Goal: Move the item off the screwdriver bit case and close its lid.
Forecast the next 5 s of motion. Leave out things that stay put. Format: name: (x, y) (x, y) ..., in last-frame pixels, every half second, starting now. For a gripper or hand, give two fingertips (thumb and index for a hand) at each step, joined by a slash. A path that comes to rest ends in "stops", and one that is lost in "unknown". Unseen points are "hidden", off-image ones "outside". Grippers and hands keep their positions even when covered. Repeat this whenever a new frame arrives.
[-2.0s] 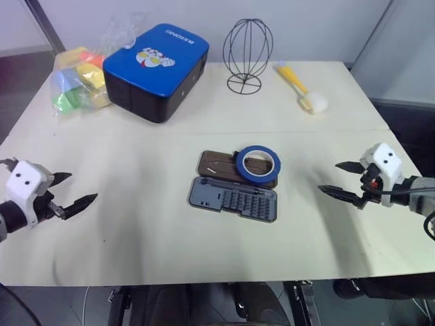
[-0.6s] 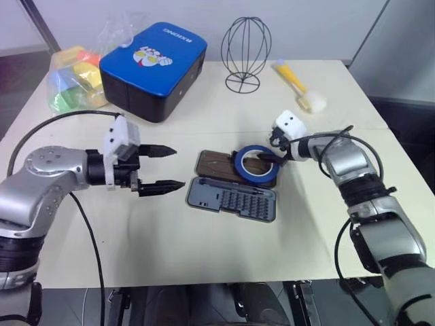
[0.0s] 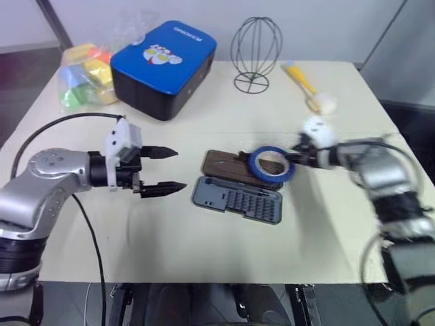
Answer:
blue tape roll: (271, 165) (266, 160) (266, 159) (262, 157) (263, 156) (263, 155) (259, 152) stops
screwdriver bit case: (240, 187) (230, 183) (232, 181) (237, 177) stops
left gripper: (179, 153)/(188, 185) (186, 149)/(192, 180) (180, 152)/(189, 183) (179, 150)/(188, 181) (178, 149)/(187, 180) (177, 146)/(187, 177) (178, 141)/(188, 172) stops
right gripper: (290, 148)/(283, 156) (281, 143)/(269, 154) (273, 142)/(256, 157) (272, 144)/(260, 153) (269, 140)/(259, 148) (265, 139)/(257, 146) (265, 138)/(258, 144) (266, 137)/(258, 145) (265, 137)/(259, 144) stops
human hand: outside outside (416, 134)/(406, 128) outside outside (394, 134)/(387, 136) (407, 123)/(407, 120) (423, 99)/(432, 94) outside outside outside

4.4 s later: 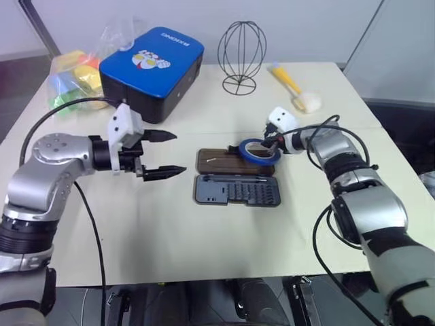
right gripper: (264, 137)/(260, 144) (265, 137)/(261, 144) (266, 137)/(263, 143) (267, 136)/(263, 144) (267, 135)/(261, 147) (270, 131)/(263, 145) (272, 127)/(264, 143) (273, 126)/(264, 143) (269, 133)/(266, 142) (268, 132)/(262, 144) (274, 127)/(269, 142)
human hand: outside outside (421, 169)/(419, 176) (422, 170)/(420, 177) (423, 170)/(421, 177) outside outside outside (425, 182)/(421, 186) stops

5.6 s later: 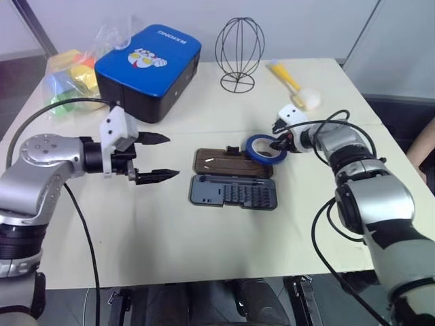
blue tape roll: (266, 149) (262, 149) (288, 169) (336, 203) (330, 206) (334, 210) (328, 207) (319, 204) (323, 204) (323, 204) (332, 209)
screwdriver bit case: (233, 179) (230, 179) (232, 179) (235, 179) (232, 178) (234, 178) (224, 177) (209, 181) (196, 203) (191, 208) (194, 208)
left gripper: (171, 140)/(180, 172) (171, 140)/(180, 172) (180, 146)/(188, 179) (199, 158)/(202, 195) (189, 155)/(194, 191) (170, 158)/(178, 191) (164, 165)/(172, 197) (156, 181)/(163, 211) (160, 221)/(160, 228) (164, 224)/(164, 227) (153, 213)/(152, 215)
right gripper: (273, 133)/(269, 145) (270, 134)/(263, 148) (293, 155)/(290, 161) (338, 173)/(332, 183) (320, 124)/(304, 148) (262, 143)/(253, 157) (254, 151)/(248, 159) (239, 156)/(237, 160) (217, 168)/(216, 170) (211, 168)/(211, 171) (216, 167)/(216, 170)
human hand: (426, 181)/(423, 185) (421, 178)/(418, 183) (421, 178)/(418, 183) outside (424, 176)/(421, 182) (428, 180)/(426, 185) (419, 176)/(417, 181) (409, 169)/(406, 175) (414, 173)/(411, 178) (414, 173)/(411, 178) (423, 181)/(421, 185)

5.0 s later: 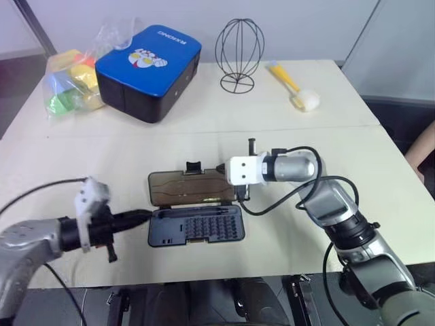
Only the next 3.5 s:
blue tape roll: (332, 209) (335, 211) (336, 211) (338, 214) (335, 213) (335, 213) (332, 211) (338, 215)
screwdriver bit case: (194, 208) (194, 209) (198, 209) (199, 225) (198, 226) (198, 225) (194, 223) (200, 225)
left gripper: (153, 213)/(152, 215) (141, 175)/(141, 177) (163, 173)/(163, 177) (169, 206)/(168, 209) (190, 181)/(189, 183) (203, 204)/(201, 206) (197, 202)/(196, 204) (197, 184)/(195, 204)
right gripper: (216, 167)/(216, 170) (215, 167)/(215, 170) (220, 153)/(220, 183) (251, 170)/(246, 202) (208, 260)/(208, 263) (203, 246)/(203, 249) (193, 243)/(193, 246) (219, 233)/(211, 261)
human hand: (423, 181)/(421, 185) (430, 185)/(427, 189) (430, 185)/(428, 189) outside (429, 185)/(426, 189) (429, 185)/(426, 189) (425, 184)/(422, 188) (431, 191)/(428, 194)

